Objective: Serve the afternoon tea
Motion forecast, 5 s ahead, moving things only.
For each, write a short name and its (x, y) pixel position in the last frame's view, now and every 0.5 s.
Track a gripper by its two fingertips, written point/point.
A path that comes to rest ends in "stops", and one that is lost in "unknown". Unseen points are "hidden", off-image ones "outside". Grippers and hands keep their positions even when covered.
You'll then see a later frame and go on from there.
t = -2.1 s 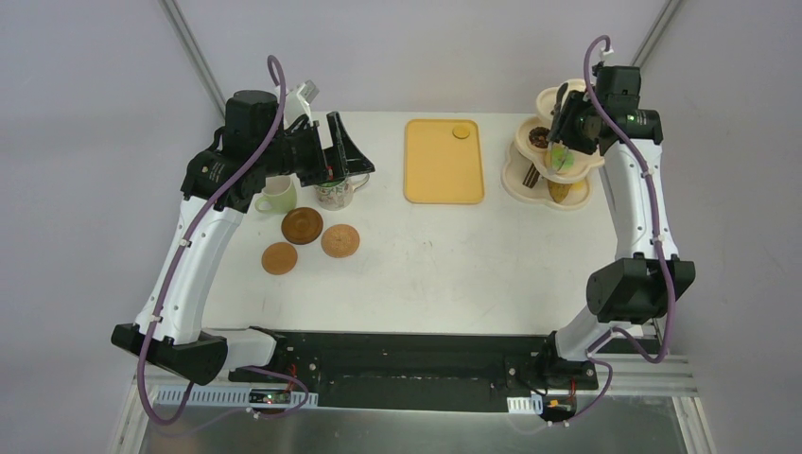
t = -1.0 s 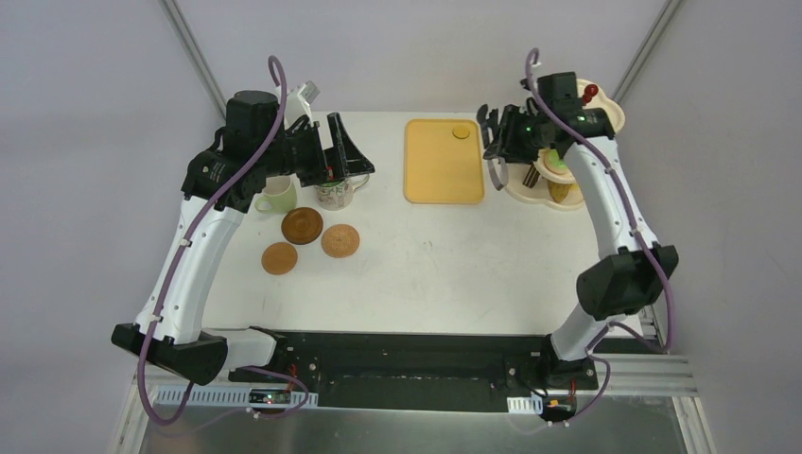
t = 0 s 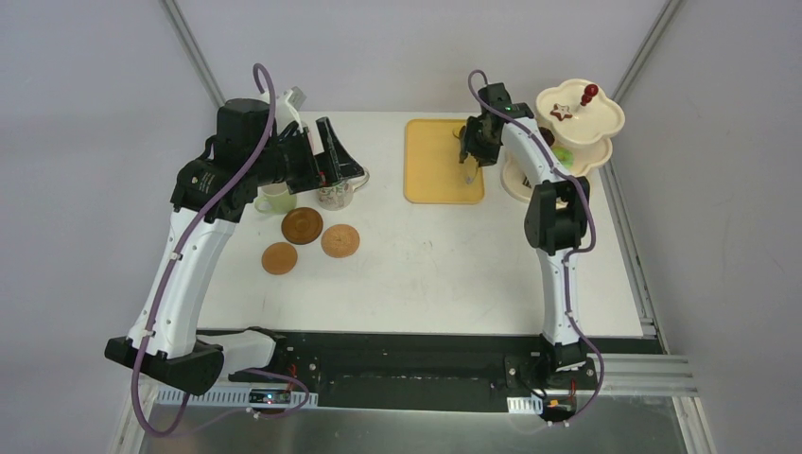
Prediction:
metal tongs with black tips: (470, 154) (465, 151) (462, 150) (461, 152) (464, 154) (462, 151) (460, 145) (469, 143) (534, 130) (577, 152) (581, 149)
round yellow biscuit: (461, 130) (461, 130) (461, 130) hidden hidden hidden (456, 120) (467, 115) (538, 97) (587, 119) (591, 117)
robot's left gripper: (333, 178)/(363, 169) (333, 178)/(364, 170) (332, 177)/(363, 171) (330, 178)/(361, 172) (328, 178)/(359, 172) (326, 178)/(358, 172) (327, 178)/(358, 172) (332, 185)/(361, 178) (344, 186)/(369, 176) (352, 184)/(378, 177) (352, 179)/(379, 174)
robot's right gripper: (462, 159)/(476, 161) (459, 155)/(474, 157) (455, 154)/(471, 156) (454, 159)/(471, 156) (462, 159)/(472, 157) (460, 157)/(470, 155) (456, 149)/(467, 148) (464, 152)/(476, 151) (525, 145)/(539, 145) (572, 162)/(587, 165) (577, 156)/(591, 160)

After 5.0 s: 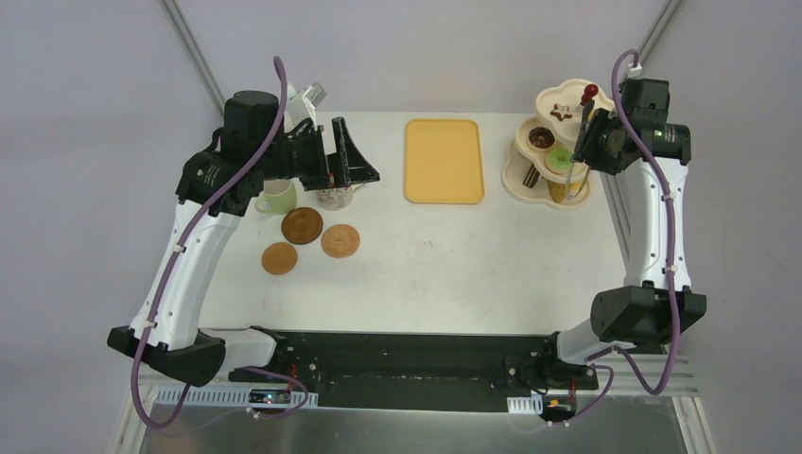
metal tongs with black tips: (581, 149) (579, 149) (578, 147) (578, 147) (578, 147) (578, 147) (571, 151) (535, 196) (485, 222) (462, 192) (457, 182)
round yellow biscuit: (591, 117) (588, 117) (587, 117) hidden hidden hidden (579, 127) stops
robot's left gripper: (352, 179)/(379, 174) (351, 178)/(379, 173) (351, 178)/(379, 173) (351, 178)/(379, 173) (352, 178)/(379, 173) (352, 178)/(379, 173) (352, 178)/(379, 173) (352, 178)/(379, 173) (352, 185)/(379, 178) (330, 198)/(361, 193) (324, 212)/(356, 205)
robot's right gripper: (577, 157)/(591, 160) (574, 157)/(587, 161) (573, 155)/(587, 158) (572, 154)/(588, 158) (571, 153)/(588, 157) (570, 153)/(589, 157) (568, 151)/(585, 155) (528, 196)/(543, 200) (476, 227)/(490, 228) (445, 176)/(459, 174) (441, 184)/(470, 179)

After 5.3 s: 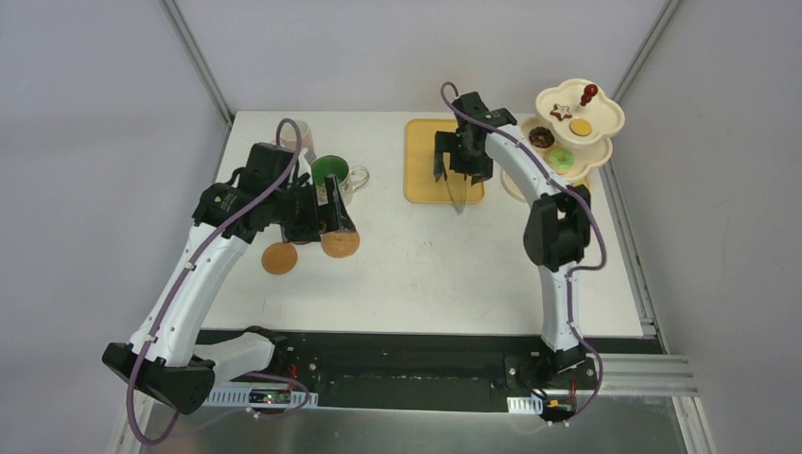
light wooden coaster: (340, 241) (340, 241) (357, 241) (399, 254) (424, 266) (430, 266) (502, 256) (541, 243) (544, 234) stops
robot's left gripper: (323, 235)/(355, 227) (333, 245)/(353, 243) (343, 240)/(345, 240) (411, 255)/(426, 257) (346, 207)/(368, 205) (317, 205)/(345, 203) (317, 205)/(345, 203) (320, 204)/(348, 202) (326, 203)/(355, 201) (310, 200)/(342, 187) (313, 193)/(331, 176)
robot's right gripper: (436, 179)/(469, 178) (464, 217)/(498, 221) (455, 231)/(485, 233) (465, 243)/(498, 250) (431, 271)/(455, 272) (414, 264)/(426, 263) (495, 247)/(506, 253) (544, 230)/(557, 239) (536, 221)/(555, 232) (522, 220)/(545, 234) (488, 232)/(514, 240)

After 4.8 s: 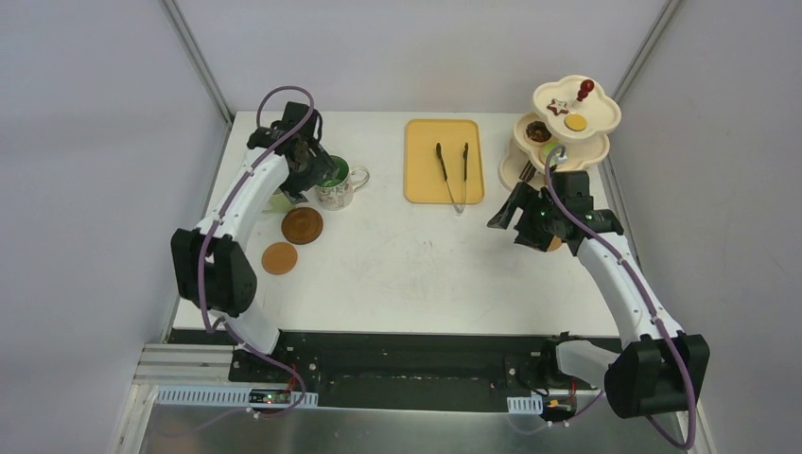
floral mug with green interior: (335, 183) (335, 183) (341, 191) (364, 201) (398, 212) (408, 219) (434, 235) (513, 212) (558, 220) (555, 219) (551, 220)
robot's left gripper: (307, 197)/(331, 179) (317, 197)/(328, 186) (320, 196)/(320, 195) (348, 193)/(348, 193) (373, 208)/(373, 208) (380, 210)/(380, 210) (395, 196)/(401, 194) (381, 195)/(409, 190) stops
robot's right gripper: (489, 225)/(515, 234) (496, 228)/(528, 235) (490, 222)/(522, 228) (411, 241)/(437, 229) (413, 237)/(435, 225) (406, 237)/(427, 226) (436, 256)/(440, 254) (499, 236)/(503, 237) (552, 242)/(556, 244) (543, 230)/(547, 232) (542, 237)/(547, 238)

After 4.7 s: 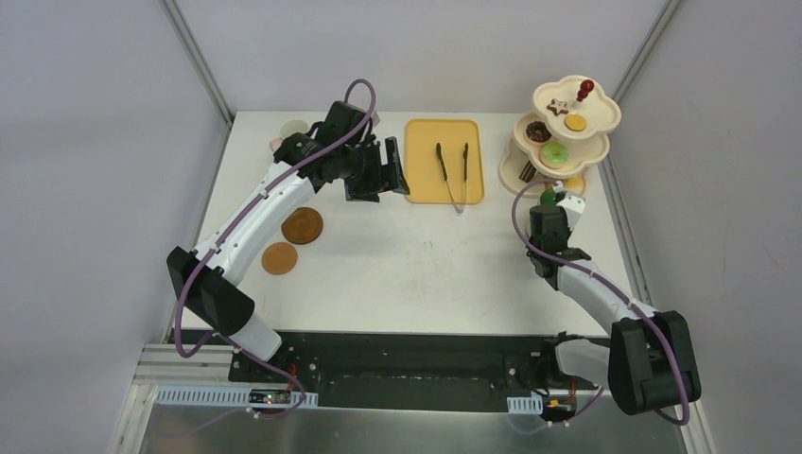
floral mug with green interior: (551, 218) (551, 222) (551, 225) (551, 226) (551, 226) (552, 220) (555, 215) (566, 213) (569, 210) (564, 208) (562, 208)
robot's right gripper: (542, 237)/(547, 238) (543, 236)/(547, 238) (530, 230)/(563, 242) (524, 221)/(559, 236) (525, 225)/(554, 242) (531, 236)/(545, 244) (539, 231)/(543, 233) (553, 225)/(557, 227) (551, 224)/(555, 226) (548, 223)/(552, 225) (539, 212)/(562, 224)

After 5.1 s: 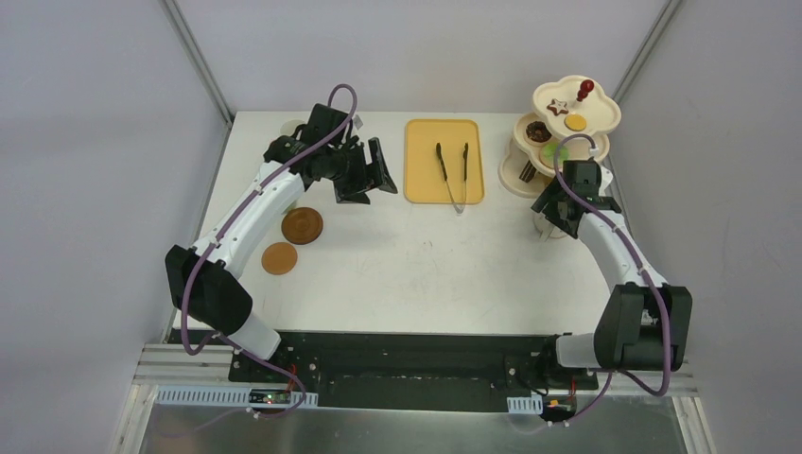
dark wooden coaster: (302, 226) (302, 226) (302, 226) (302, 226) (319, 228) (414, 244) (421, 245) (421, 245) (446, 239) (467, 236) (485, 233)
robot's left gripper: (372, 199)/(397, 189) (343, 177)/(368, 166) (302, 201)/(321, 194) (310, 219)/(335, 214) (335, 226)/(358, 221) (434, 243)/(458, 241) (380, 197)/(407, 189) (331, 198)/(360, 188) stops
robot's right gripper: (540, 209)/(565, 222) (513, 212)/(539, 222) (470, 234)/(493, 235) (465, 238)/(489, 238) (468, 235)/(492, 237) (482, 229)/(508, 235) (458, 239)/(482, 245) (422, 237)/(441, 240) (430, 240)/(448, 239) (499, 230)/(518, 231) (516, 223)/(535, 224)

